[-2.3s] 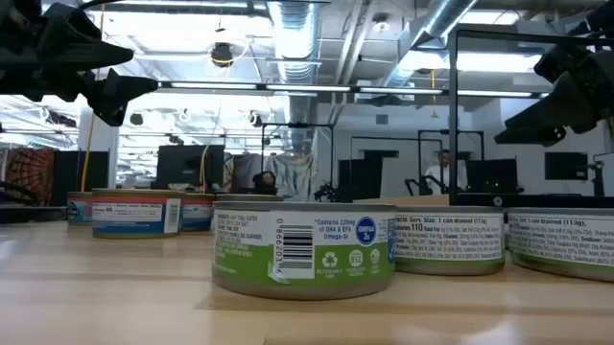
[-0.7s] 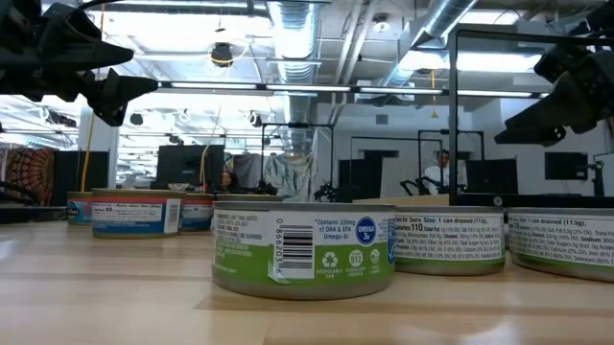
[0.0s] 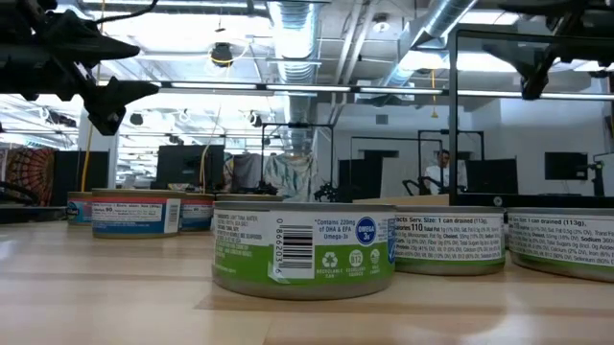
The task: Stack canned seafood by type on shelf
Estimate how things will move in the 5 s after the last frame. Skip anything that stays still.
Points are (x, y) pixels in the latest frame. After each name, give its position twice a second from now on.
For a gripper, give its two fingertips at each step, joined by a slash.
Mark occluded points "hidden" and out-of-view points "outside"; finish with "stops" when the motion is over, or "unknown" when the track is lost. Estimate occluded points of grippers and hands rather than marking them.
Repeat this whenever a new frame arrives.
blue and pink seafood can: (249, 211) (249, 211) (249, 211) (249, 211) (249, 211) (249, 211) (250, 210) (252, 205) (270, 197) (278, 196) (278, 196)
robot's left gripper: (156, 92)/(141, 60) (154, 45)/(133, 13) (157, 87)/(149, 65) (157, 92)/(148, 70) (165, 95)/(158, 75) (171, 98)/(164, 80) (172, 96)/(164, 76) (172, 96)/(164, 77) (169, 101)/(160, 83) (165, 107)/(157, 89) (160, 119)/(153, 104)
robot's right gripper: (497, 5)/(480, 47) outside/(481, 30) (403, 20)/(404, 55) (319, 84)/(334, 106) (272, 157)/(292, 170) (276, 191)/(293, 196) (278, 191)/(286, 194) (273, 205)/(281, 208) (306, 224)/(313, 224) (322, 170)/(325, 171) (288, 130)/(278, 128)

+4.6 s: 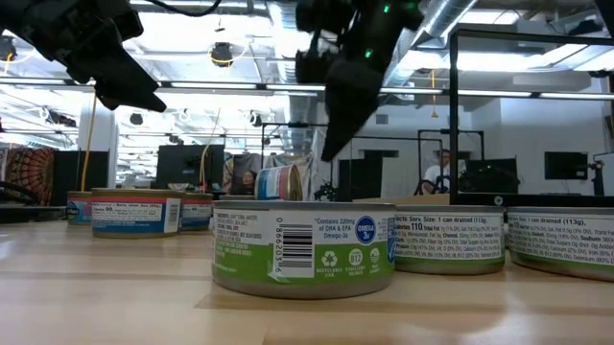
blue and pink seafood can: (278, 196) (278, 196) (278, 196) (278, 196) (279, 196) (288, 192) (315, 170) (342, 148) (370, 144) (402, 166) (408, 170)
robot's left gripper: (166, 108)/(160, 91) (159, 121)/(151, 105) (154, 126)/(145, 111) (151, 128)/(136, 112) (147, 128)/(129, 109) (146, 128)/(127, 108) (179, 97)/(173, 86) (197, 63)/(199, 54) (195, 77)/(195, 65) stops
robot's right gripper: (320, 159)/(321, 159) (288, 135)/(275, 131) (290, 166)/(259, 153) (295, 182)/(259, 167) (296, 190)/(255, 176) (303, 207)/(272, 198) (315, 178)/(297, 176) (340, 131)/(332, 138) (376, 137)/(375, 151) (398, 156)/(400, 169) (402, 154)/(409, 169)

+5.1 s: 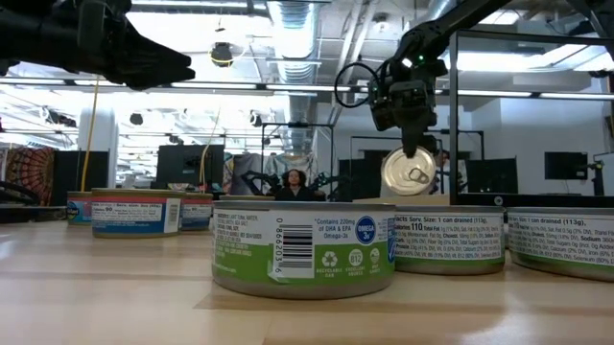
blue and pink seafood can: (409, 171) (416, 170) (421, 172) (425, 169) (427, 138) (428, 142) (430, 170) (429, 183) stops
robot's left gripper: (196, 74)/(193, 63) (196, 78)/(189, 70) (196, 77)/(189, 70) (196, 77)/(189, 70) (196, 73)/(186, 67) (197, 71)/(186, 63) (197, 72)/(186, 62) (199, 81)/(198, 71) (207, 124)/(205, 117) (174, 134)/(149, 133) (148, 190)/(108, 213)
robot's right gripper: (403, 153)/(410, 169) (409, 154)/(419, 169) (421, 160)/(432, 172) (428, 160)/(435, 170) (424, 103)/(430, 125) (432, 125)/(436, 148) (428, 154)/(438, 180) (436, 150)/(455, 172) (371, 88)/(378, 107) (329, 80)/(332, 96) (308, 60)/(313, 78)

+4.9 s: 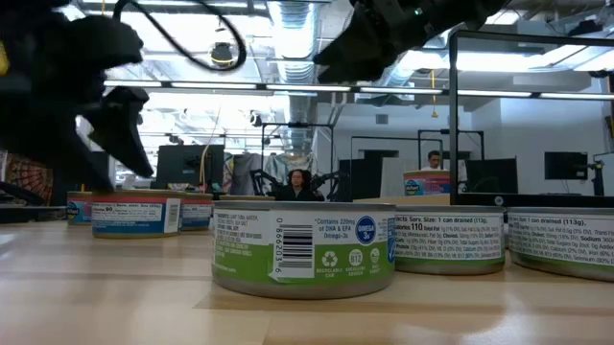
blue and pink seafood can: (137, 213) (137, 213) (137, 213) (134, 213) (117, 196) (116, 189) (128, 190) (147, 192) (169, 193) (191, 195) (202, 196)
robot's left gripper: (149, 180)/(113, 196) (144, 189)/(118, 209) (125, 196)/(108, 207) (90, 213)/(90, 213) (61, 207)/(61, 207) (58, 102)/(13, 75) (127, 140)/(139, 119) (139, 167)/(158, 165) (125, 153)/(143, 150) (168, 136)/(199, 134) (198, 158)/(232, 168)
robot's right gripper: (310, 62)/(316, 80) (302, 55)/(307, 75) (301, 53)/(306, 73) (301, 53)/(306, 73) (301, 53)/(307, 75) (321, 92)/(328, 112) (319, 90)/(326, 107) (313, 80)/(321, 97) stops

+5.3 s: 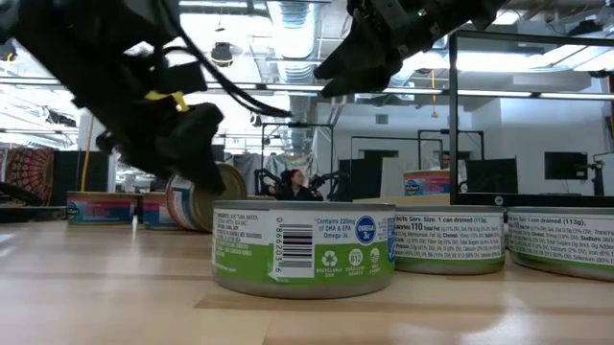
blue and pink seafood can: (205, 196) (204, 196) (232, 118) (309, 76) (364, 104) (402, 128) (425, 148) (429, 151) (429, 152) (431, 157) (426, 157)
robot's left gripper: (189, 187)/(220, 192) (197, 190)/(214, 192) (232, 102)/(239, 113) (308, 67)/(311, 80) (363, 94)/(364, 110) (402, 117)/(401, 135) (426, 134)/(424, 152) (426, 147)/(423, 168) (420, 141)/(415, 164) (407, 124)/(401, 141) (360, 100)/(360, 109)
robot's right gripper: (312, 77)/(320, 95) (314, 79)/(321, 97) (338, 105)/(335, 107) (387, 73)/(389, 85) (395, 60)/(399, 72) (423, 34)/(430, 51) (423, 32)/(431, 46) (421, 46)/(429, 58) (429, 58)/(439, 70) (434, 69)/(445, 80) (422, 77)/(428, 89)

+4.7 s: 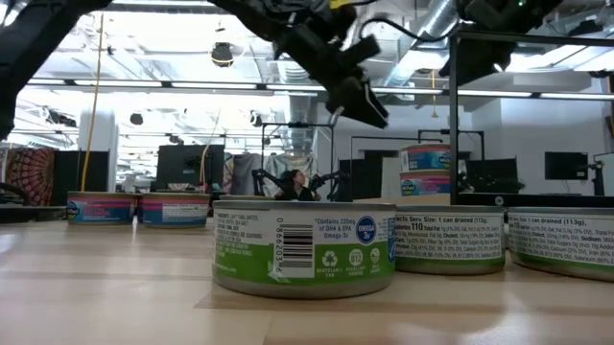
blue and pink seafood can: (176, 211) (176, 211) (176, 211) (176, 211) (176, 211) (174, 211) (169, 197) (196, 194) stops
robot's left gripper: (386, 114)/(385, 123) (339, 87)/(338, 92) (284, 95)/(280, 97) (200, 147)/(195, 155) (179, 188)/(166, 206) (161, 202)/(156, 210) (146, 216)/(146, 217) (134, 215)/(134, 215) (180, 127)/(171, 128) (230, 123)/(207, 128) (238, 163)/(202, 162)
robot's right gripper: (437, 76)/(447, 86) (394, 74)/(398, 89) (335, 95)/(336, 110) (325, 48)/(326, 66) (316, 52)/(321, 67) (319, 46)/(324, 62) outside/(330, 26) (331, 1)/(331, 28) (336, 20)/(335, 43) (365, 55)/(370, 66) (392, 48)/(396, 63)

